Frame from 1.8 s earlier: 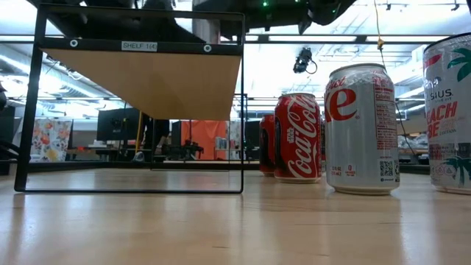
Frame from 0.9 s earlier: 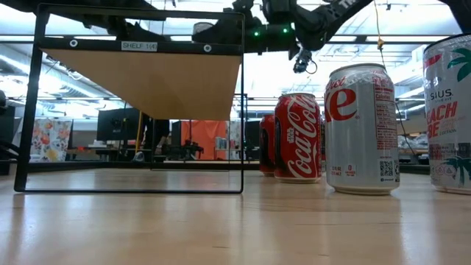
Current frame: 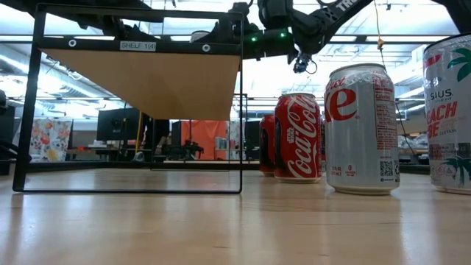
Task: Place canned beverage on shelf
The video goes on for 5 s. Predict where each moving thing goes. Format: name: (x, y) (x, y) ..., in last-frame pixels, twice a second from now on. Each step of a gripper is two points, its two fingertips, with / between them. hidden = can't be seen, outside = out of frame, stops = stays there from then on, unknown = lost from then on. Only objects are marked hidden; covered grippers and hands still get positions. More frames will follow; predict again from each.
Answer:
robot's left gripper: (164, 43)/(162, 19) (164, 43)/(162, 20) (170, 51)/(168, 31) (175, 49)/(172, 28) (176, 38)/(168, 10) stops
robot's right gripper: (190, 44)/(199, 56) (196, 32)/(204, 45) (213, 12)/(219, 26) (258, 24)/(261, 43) (343, 12)/(341, 41) (414, 23)/(410, 47) (455, 41)/(440, 56) (464, 47)/(452, 58) outside outside (454, 0)/(425, 28)

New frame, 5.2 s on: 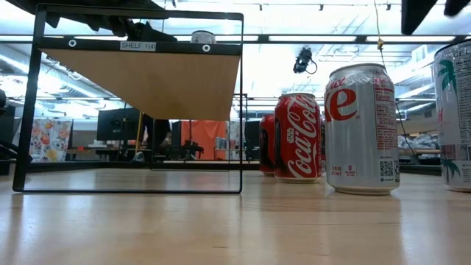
robot's right gripper: (451, 20)/(407, 38) outside/(425, 77) outside/(431, 83) outside/(448, 83) outside/(441, 84) outside/(464, 81) (458, 82)/(436, 87) outside/(438, 87) outside/(436, 85) outside/(451, 83) (467, 79)/(449, 84)

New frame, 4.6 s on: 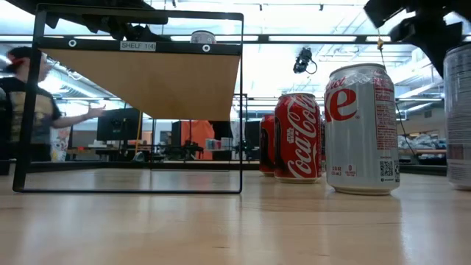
robot's right gripper: outside/(453, 82) (465, 80)/(446, 85) (464, 82)/(441, 83) (415, 94)/(407, 88) outside/(441, 74) outside/(444, 66) outside/(436, 90) (426, 98)/(410, 93) (423, 57)/(409, 64) (463, 53)/(429, 63) outside

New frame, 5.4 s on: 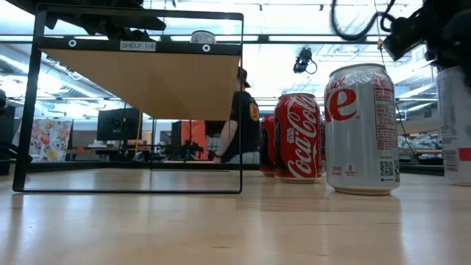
white Celsius can with palm trees: (461, 125) (428, 145) (399, 161) (386, 162) (383, 156) (376, 130) (334, 67) (291, 10) (263, 0) (249, 4) (249, 4)
robot's left gripper: (172, 50)/(163, 26) (173, 47)/(165, 22) (173, 47)/(165, 22) (173, 47)/(165, 22) (174, 45)/(166, 19) (175, 38)/(165, 9) (184, 23)/outside (198, 15)/outside outside outside outside
robot's right gripper: outside/(470, 102) (405, 100)/(421, 104) (381, 112)/(389, 114) (397, 166)/(402, 160) (409, 180)/(410, 172) (397, 145)/(402, 145) (342, 80)/(347, 89) (272, 10)/(280, 22) (241, 1)/(256, 11) (228, 18)/(245, 27) (229, 19)/(246, 27)

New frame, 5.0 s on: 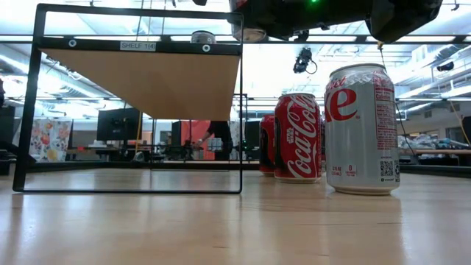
white Celsius can with palm trees: (249, 4) (198, 4) (170, 8) (171, 16) (174, 25) (170, 26) (166, 28) (167, 32) (171, 44) stops
robot's left gripper: outside outside outside (193, 14)/outside (191, 28)/(182, 10) (192, 32)/(182, 9) (186, 9)/outside (167, 19)/(156, 5) (156, 40)/(156, 35) (154, 49)/(146, 34) (156, 48)/(147, 34)
robot's right gripper: (229, 19)/(246, 27) (232, 4)/(249, 19) outside/(245, 18) (230, 6)/(233, 30) (230, 1)/(232, 27) (230, 4)/(232, 29) (231, 6)/(233, 32) (231, 6)/(233, 31) (231, 6)/(233, 32) (229, 11)/(231, 36) (222, 17)/(226, 40)

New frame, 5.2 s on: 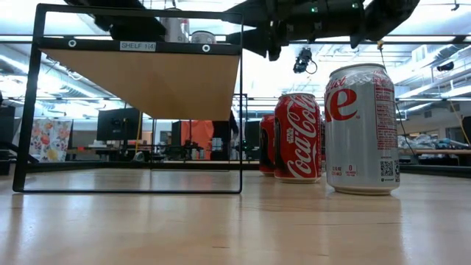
white Celsius can with palm trees: (173, 46) (173, 46) (176, 49) (175, 54) (172, 57) stops
robot's left gripper: (168, 46)/(164, 32) (184, 57)/(190, 50) (183, 67)/(191, 63) (177, 70)/(185, 70) (174, 72)/(181, 76) (173, 53)/(178, 54) (162, 67)/(169, 68) (166, 64)/(173, 63) (169, 68)/(177, 69) (172, 66)/(175, 62) (181, 42)/(182, 33)
robot's right gripper: (221, 16)/(226, 39) (221, 16)/(226, 38) (221, 16)/(226, 38) (221, 17)/(226, 39) (221, 17)/(226, 39) (221, 21)/(226, 42) (221, 18)/(225, 40) (221, 18)/(225, 40) (221, 19)/(225, 40) (222, 27)/(226, 49) (221, 34)/(226, 53)

